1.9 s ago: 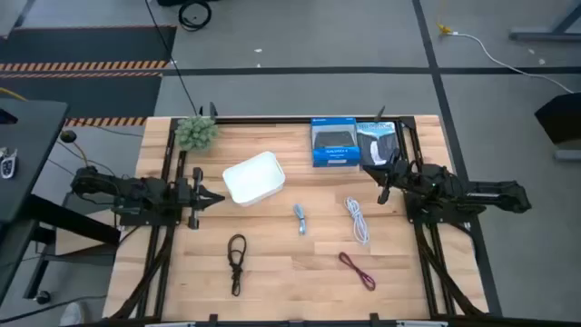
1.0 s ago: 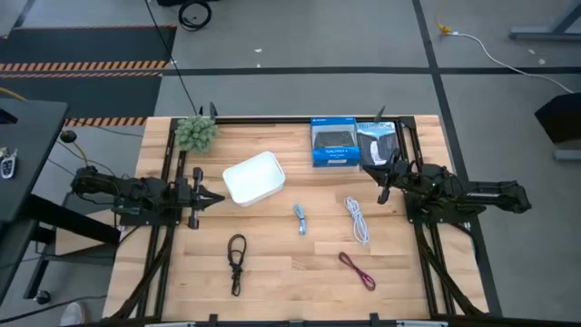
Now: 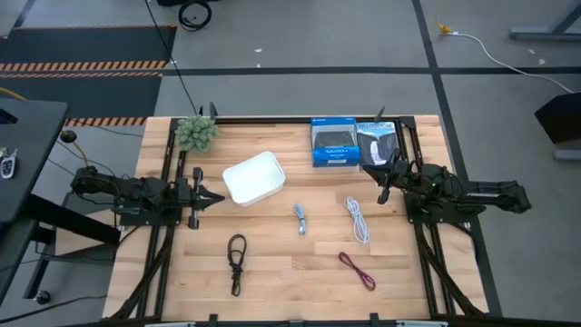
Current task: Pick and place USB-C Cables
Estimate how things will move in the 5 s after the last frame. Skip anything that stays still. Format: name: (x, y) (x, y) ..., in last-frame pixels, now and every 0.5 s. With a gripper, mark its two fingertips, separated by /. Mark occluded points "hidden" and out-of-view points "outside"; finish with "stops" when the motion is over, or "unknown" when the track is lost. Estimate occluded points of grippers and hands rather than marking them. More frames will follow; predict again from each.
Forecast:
robot's right gripper: (362, 167)/(363, 166) (362, 167)/(363, 166) (362, 167)/(363, 166) (363, 167)/(363, 166) (369, 156)/(369, 155) (348, 153)/(348, 153) (343, 143)/(342, 143) (337, 142)/(337, 142) (311, 162)/(311, 162) (302, 189)/(305, 185) (303, 207)/(309, 200)

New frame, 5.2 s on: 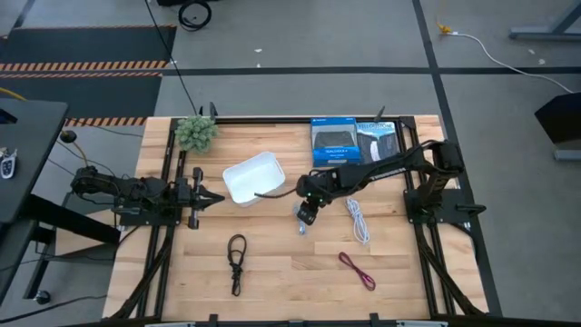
small light blue coiled cable: (300, 219) hidden hidden hidden hidden hidden (249, 163) (255, 163) (261, 162) (268, 162) (269, 167)
robot's right gripper: (302, 211)/(307, 202) (294, 217)/(299, 208) (297, 216)/(301, 206) (303, 212)/(304, 209) (296, 215)/(297, 213) (270, 191)/(271, 190) (249, 163)/(249, 161) (244, 148)/(245, 147) (241, 162)/(242, 161) (254, 155)/(255, 154) (258, 161)/(259, 160)

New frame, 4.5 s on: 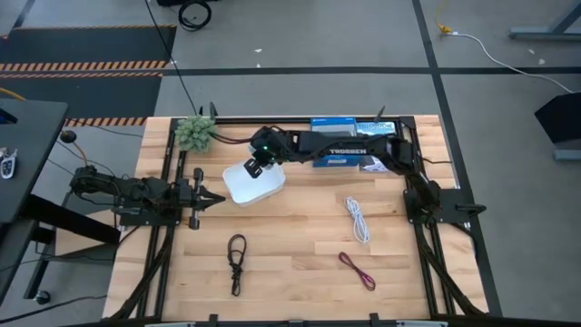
small light blue coiled cable: (268, 162) (269, 167) (270, 172) stops
robot's right gripper: (254, 155)/(255, 154) (258, 161)/(259, 160) (261, 164)/(262, 163) (261, 169)/(263, 167) (263, 170)/(267, 167) (258, 169)/(261, 165) (254, 166)/(256, 160) (266, 151)/(268, 145) (307, 167)/(309, 161) (322, 209)/(323, 203) (338, 229)/(338, 223)

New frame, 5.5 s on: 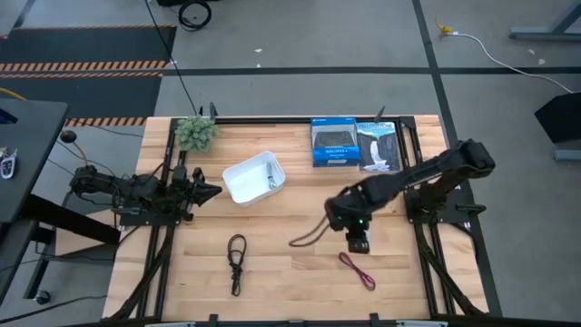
maroon coiled cable: (358, 272) (358, 272) (358, 272) (358, 272) (355, 272) (358, 267) (360, 258) (356, 234) (345, 213) (331, 188) (330, 162)
robot's left gripper: (222, 189)/(221, 190) (222, 188)/(222, 189) (223, 190)/(223, 190) (224, 191)/(223, 191) (223, 190)/(223, 191) (223, 190)/(223, 191) (223, 191)/(223, 191) (223, 185)/(223, 186) (222, 180)/(222, 181) (212, 167)/(212, 167) (202, 153)/(201, 154)
robot's right gripper: (352, 247)/(351, 241) (350, 263)/(350, 250) (346, 263)/(346, 250) (346, 258)/(346, 246) (340, 260)/(339, 248) (338, 255)/(338, 255) (339, 251)/(339, 251) (335, 223)/(335, 223) (325, 202)/(325, 202) (314, 170)/(314, 169) (318, 141)/(318, 140)

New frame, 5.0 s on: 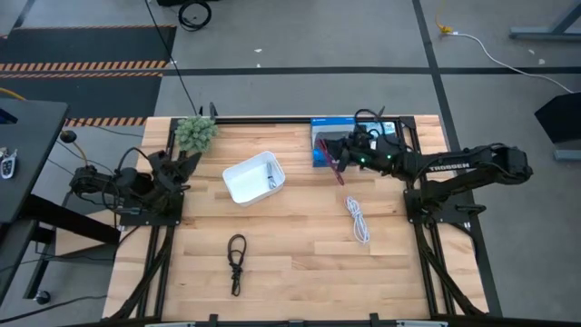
maroon coiled cable: (330, 162) (317, 159) (304, 156) (292, 153) (288, 154) (288, 156) (284, 158) (276, 161) (265, 164) (255, 168) (256, 179)
robot's left gripper: (202, 153)/(201, 154) (218, 151)/(218, 151) (241, 156)/(243, 159) (274, 158)/(276, 162) (291, 156)/(292, 159) (300, 161)/(300, 164) (298, 162)/(299, 163) (285, 168)/(286, 168) (267, 175)/(268, 176) (256, 174)/(257, 175) (252, 181)/(252, 182)
robot's right gripper: (318, 141)/(318, 140) (321, 124)/(321, 124) (300, 125)/(300, 125) (278, 132)/(278, 131) (274, 133)/(274, 133) (273, 136)/(273, 135) (274, 141)/(275, 136) (299, 129)/(302, 122) (298, 138)/(300, 130) stops

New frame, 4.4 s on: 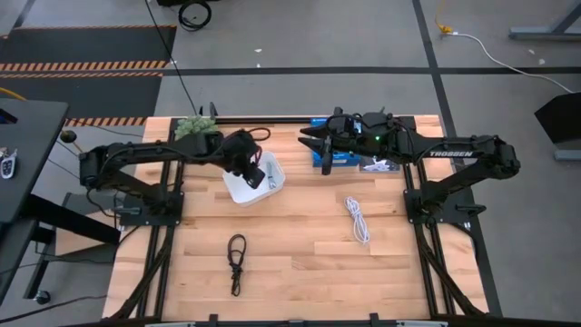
maroon coiled cable: (255, 166) (256, 177) (257, 188) stops
robot's left gripper: (258, 173)/(259, 174) (252, 180)/(252, 181) (250, 190)/(251, 191) (250, 190)/(253, 196) (258, 190)/(261, 196) (246, 228)/(250, 234) (232, 256)/(237, 261) (223, 265)/(238, 269) (227, 270)/(242, 273) (230, 269)/(245, 271) (232, 270)/(238, 271)
robot's right gripper: (299, 138)/(301, 131) (299, 139)/(301, 132) (299, 139)/(301, 132) (299, 139)/(301, 132) (300, 140)/(302, 133) (311, 131)/(314, 124) (312, 129)/(314, 122) (312, 128)/(316, 122) (315, 133)/(318, 127) (313, 139)/(315, 134) (319, 133)/(320, 131)

